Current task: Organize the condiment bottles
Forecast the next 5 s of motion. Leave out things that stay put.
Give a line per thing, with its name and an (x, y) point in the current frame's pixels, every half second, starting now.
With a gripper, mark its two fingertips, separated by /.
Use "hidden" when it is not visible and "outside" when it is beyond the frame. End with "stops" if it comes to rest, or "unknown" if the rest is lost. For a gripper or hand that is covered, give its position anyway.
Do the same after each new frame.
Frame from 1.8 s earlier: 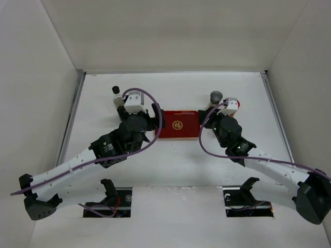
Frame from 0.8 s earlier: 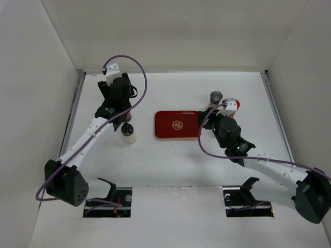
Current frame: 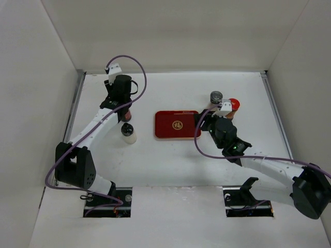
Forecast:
tall glass bottle with black cap: (121, 105) (145, 105) (161, 105) stops
grinder with grey top: (214, 103) (214, 103) (214, 103) (214, 103) (214, 103) (214, 103) (214, 103) (210, 102) (192, 108) (180, 113) (180, 112)
robot's left gripper: (114, 91)/(120, 89) (130, 83)/(137, 82) (157, 91)/(163, 91) (160, 92)/(166, 92) (151, 91)/(171, 91) (135, 110)/(155, 108) (130, 130)/(148, 129) (128, 128)/(147, 127) (123, 123)/(143, 120) stops
robot's right gripper: (194, 114)/(203, 114) (193, 114)/(204, 114) (194, 113)/(204, 113) (194, 113)/(205, 113) (204, 109)/(209, 110) (209, 86)/(226, 89) (208, 93)/(224, 93) (210, 95)/(222, 96) (183, 96)/(196, 95) (178, 105)/(190, 103) (179, 103)/(195, 102)

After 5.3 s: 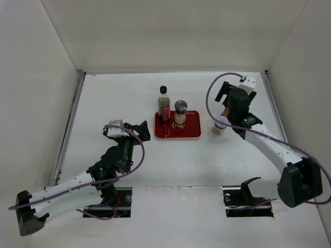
sauce jar with red lid: (231, 110) (231, 110) (226, 107) (205, 107) (194, 110) stops
robot's left gripper: (125, 123)/(145, 121) (127, 123)/(147, 121) (127, 123)/(147, 120) (125, 122)/(145, 119) (117, 123)/(138, 119) (116, 124)/(137, 120) (114, 125)/(132, 121) (119, 129)/(133, 125) (128, 128)/(140, 126) (158, 119)/(170, 119) (160, 121)/(171, 121)
robot's right gripper: (221, 92)/(238, 97) (224, 104)/(241, 109) (226, 102)/(238, 106) (194, 101)/(208, 102) (188, 106)/(201, 106) (188, 96)/(205, 97) (203, 104)/(220, 106) (202, 109)/(219, 110) (202, 109)/(220, 111) (218, 107)/(225, 109) (222, 113)/(238, 119)

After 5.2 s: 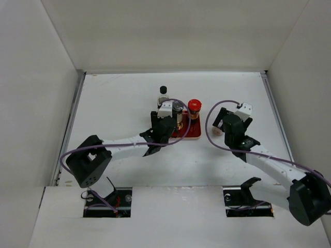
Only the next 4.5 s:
small jar with white lid: (220, 126) (219, 126) (218, 128) (217, 128) (193, 128) (187, 127) stops
robot's left gripper: (160, 118)/(171, 119) (159, 117)/(172, 118) (155, 114)/(171, 115) (137, 123)/(157, 122) (125, 125)/(145, 120) (126, 128)/(146, 124) (126, 129)/(145, 125) (131, 127)/(151, 124) (123, 125)/(143, 120) (123, 124)/(142, 118)
robot's right gripper: (220, 116)/(236, 123) (215, 118)/(232, 123) (214, 116)/(230, 121) (214, 121)/(226, 125) (186, 122)/(198, 122) (178, 120)/(191, 120) (201, 99)/(218, 102) (223, 112)/(237, 120) (221, 112)/(235, 120) (220, 111)/(234, 119)

